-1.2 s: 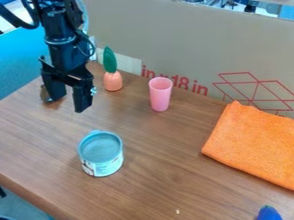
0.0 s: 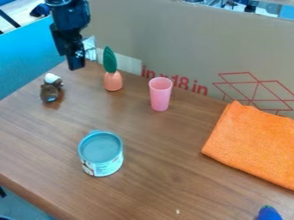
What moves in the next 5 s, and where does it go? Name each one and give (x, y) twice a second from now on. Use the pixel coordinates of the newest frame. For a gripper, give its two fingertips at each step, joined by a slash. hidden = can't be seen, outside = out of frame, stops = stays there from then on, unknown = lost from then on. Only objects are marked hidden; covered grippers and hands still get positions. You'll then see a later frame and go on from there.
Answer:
orange toy carrot with green leaves: (112, 71) (112, 71) (112, 71) (112, 71) (112, 71) (112, 71) (112, 71) (113, 70) (114, 66) (106, 67) (64, 98)
black robot gripper: (77, 68)/(65, 54) (82, 66)/(72, 53) (87, 64)/(79, 51) (93, 61)/(86, 50) (96, 64)/(90, 53) (98, 69)/(92, 57) (101, 72)/(96, 61) (106, 72)/(102, 65) (108, 70)/(105, 65) (98, 71)/(96, 66) (55, 103)/(54, 97)

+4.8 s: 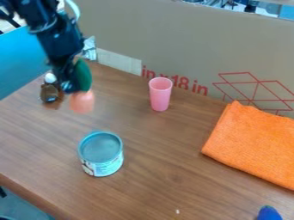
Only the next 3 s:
orange toy carrot with green leaves: (81, 87) (37, 113) (23, 124) (17, 130) (13, 134) stops
black robot gripper: (73, 91)/(71, 85) (27, 120)/(28, 114) (13, 133)/(15, 124) (7, 141)/(10, 131) (6, 135)/(10, 124) (26, 106)/(30, 95) (75, 84)/(72, 70)

